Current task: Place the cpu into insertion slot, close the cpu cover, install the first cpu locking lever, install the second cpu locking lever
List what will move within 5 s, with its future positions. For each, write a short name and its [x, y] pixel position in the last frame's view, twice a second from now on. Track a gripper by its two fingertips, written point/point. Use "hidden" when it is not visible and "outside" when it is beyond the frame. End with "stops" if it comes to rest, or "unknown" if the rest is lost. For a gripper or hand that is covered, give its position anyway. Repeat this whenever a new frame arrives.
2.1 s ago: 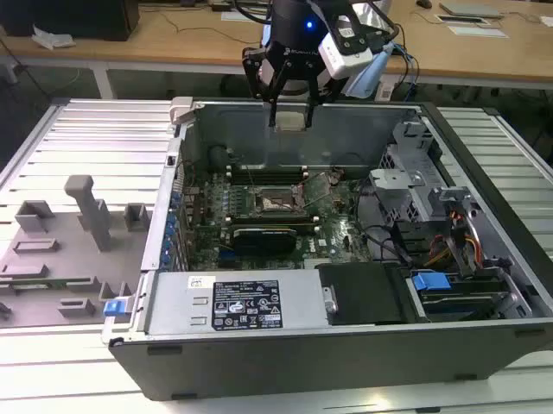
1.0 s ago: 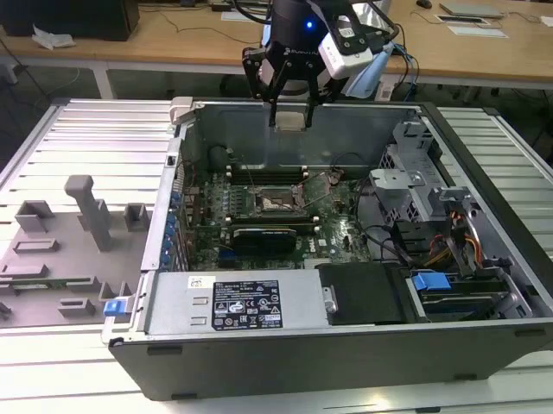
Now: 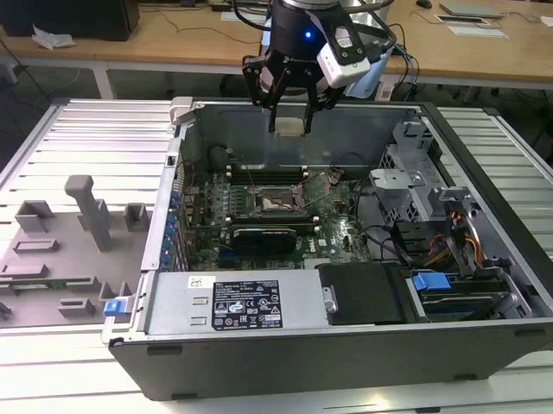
silver square CPU: [289, 127] [289, 130] [288, 133] [288, 137] [288, 141] [287, 148] [286, 152] [285, 158] [283, 164] stops
gripper: [304, 131]/[274, 130] [303, 134]/[274, 133] [303, 137]/[274, 135] [303, 141]/[273, 139] [302, 144]/[273, 143] [302, 150]/[273, 149] [300, 155]/[272, 155] [299, 160]/[272, 160] [297, 167]/[270, 166] stops

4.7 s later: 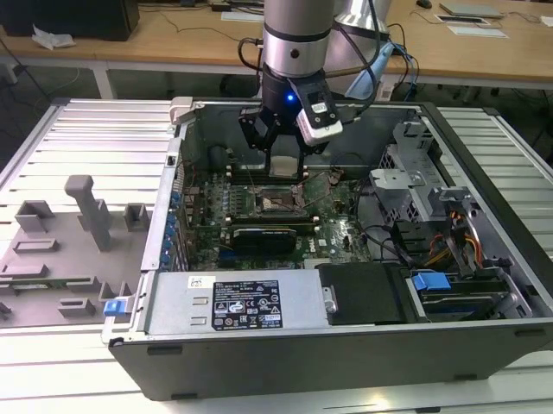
gripper: [298, 169]/[270, 167] [299, 171]/[272, 167] [299, 172]/[273, 167] [300, 174]/[274, 166] [300, 175]/[275, 166] [300, 176]/[276, 166] [300, 177]/[278, 166] [300, 178]/[279, 166] [300, 180]/[281, 166] stops

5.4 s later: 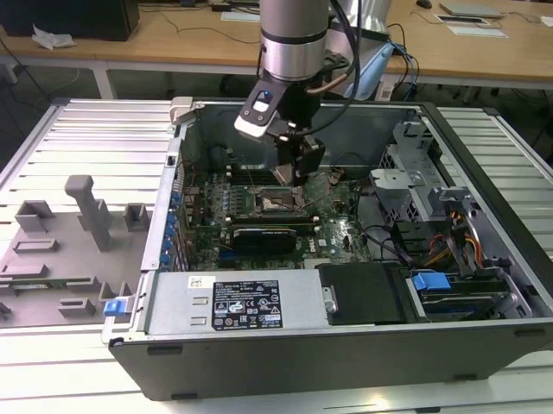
silver square CPU: [287, 173] [287, 174] [288, 175] [289, 175] [287, 179] [286, 184] [284, 186] [283, 188] [282, 190] [281, 193] [280, 194]
gripper: [298, 184]/[285, 168] [297, 185]/[286, 168] [296, 187]/[288, 169] [295, 188]/[289, 169] [293, 193]/[289, 174] [290, 197]/[287, 178] [288, 199]/[285, 181] [286, 199]/[284, 180] [285, 201]/[282, 183] [284, 204]/[281, 185] [281, 205]/[279, 187]

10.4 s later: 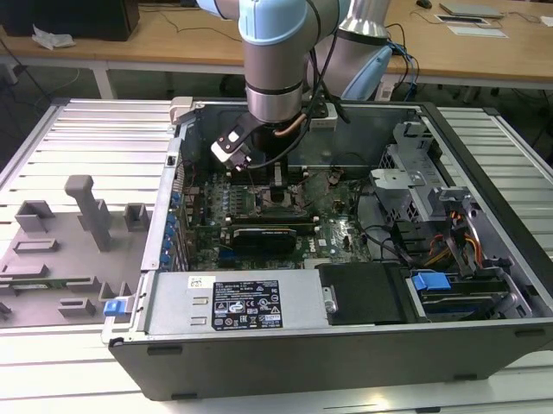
gripper: [278, 199]/[278, 199] [278, 197]/[278, 196] [278, 192]/[278, 192] [279, 190]/[279, 190] [279, 188]/[279, 188] [279, 183]/[279, 183] [280, 179]/[280, 179] stops

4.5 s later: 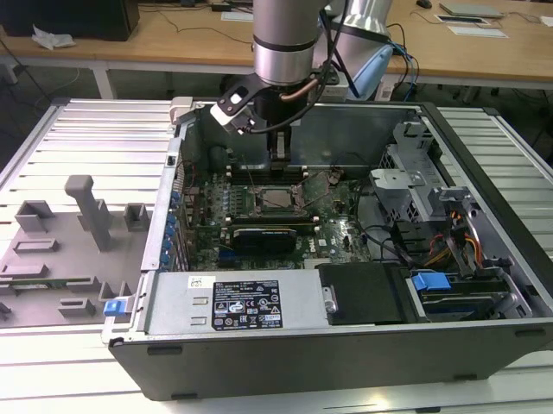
gripper: [276, 177]/[276, 177] [277, 177]/[277, 177] [277, 177]/[277, 177] [278, 177]/[278, 177] [278, 177]/[278, 177] [278, 176]/[278, 176] [279, 176]/[279, 176] [286, 176]/[286, 176] [295, 176]/[295, 176] [301, 176]/[301, 176] [307, 176]/[306, 176]

